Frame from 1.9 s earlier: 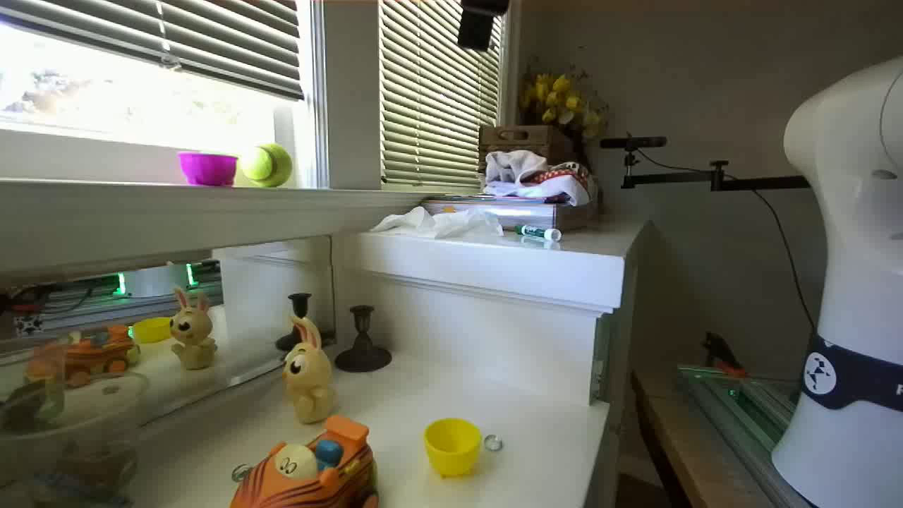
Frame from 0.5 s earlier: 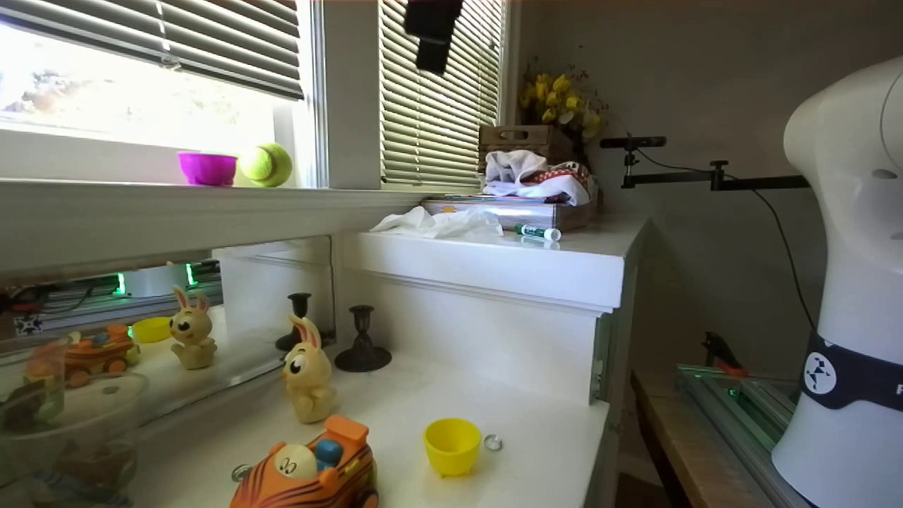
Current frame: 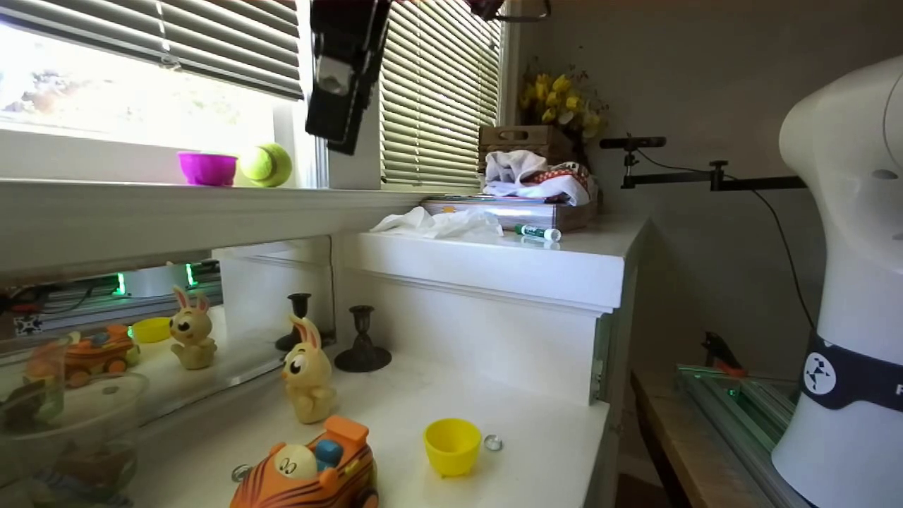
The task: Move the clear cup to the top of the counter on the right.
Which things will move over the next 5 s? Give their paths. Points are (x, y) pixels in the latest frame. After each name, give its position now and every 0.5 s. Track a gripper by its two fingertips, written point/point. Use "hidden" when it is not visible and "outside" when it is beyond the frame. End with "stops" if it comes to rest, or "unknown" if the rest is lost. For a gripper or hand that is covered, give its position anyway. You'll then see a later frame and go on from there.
gripper: (339, 153)/(324, 143) (311, 195)/(304, 189) (293, 183)/(279, 177) (239, 214)/(229, 217) (209, 281)/(219, 306) (165, 316)/(178, 359) (135, 339)/(151, 392) (151, 375)/(170, 431) (118, 389)/(143, 448) (79, 399)/(110, 460) (69, 410)/(102, 471)

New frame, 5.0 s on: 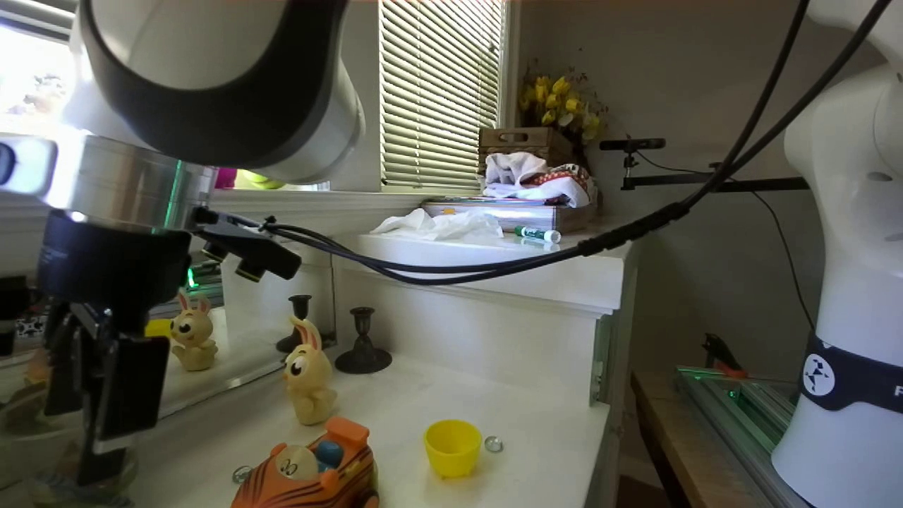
clear plastic cup with small items: (73, 447) (73, 448) (59, 452) (51, 452) (28, 446) (6, 331) (28, 280) (85, 210) (230, 103) (377, 118) (420, 130)
gripper: (69, 410)/(102, 471) (66, 440)/(85, 476) (67, 450)/(70, 456) (53, 451)/(56, 455) outside outside outside outside outside (363, 68)/(358, 67) (386, 83)/(381, 82)

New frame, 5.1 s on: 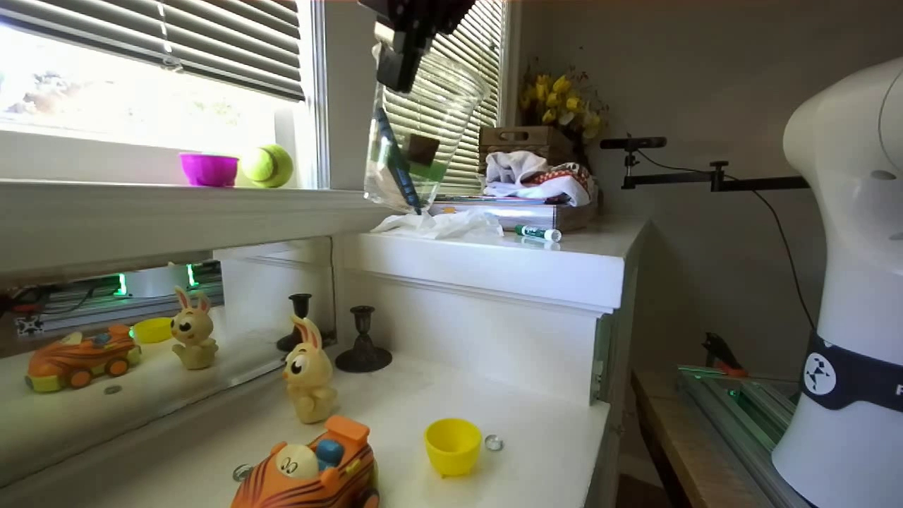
clear plastic cup with small items: (422, 131) (501, 106) (557, 92) (567, 125) (559, 159) (547, 180) (542, 194) (538, 201) (532, 202) stops
green and white marker: (538, 233) (538, 233) (538, 233) (538, 233) (538, 233) (538, 233) (541, 233) (543, 233) (555, 233) stops
gripper: (392, 86)/(388, 85) (474, 72)/(471, 72) (535, 60)/(531, 60) (547, 100)/(544, 100) (535, 137)/(532, 137) (525, 160)/(522, 160) (522, 170)/(519, 171) (518, 174)/(515, 175) (528, 174)/(504, 179) (543, 142)/(494, 152) (510, 67)/(456, 65)

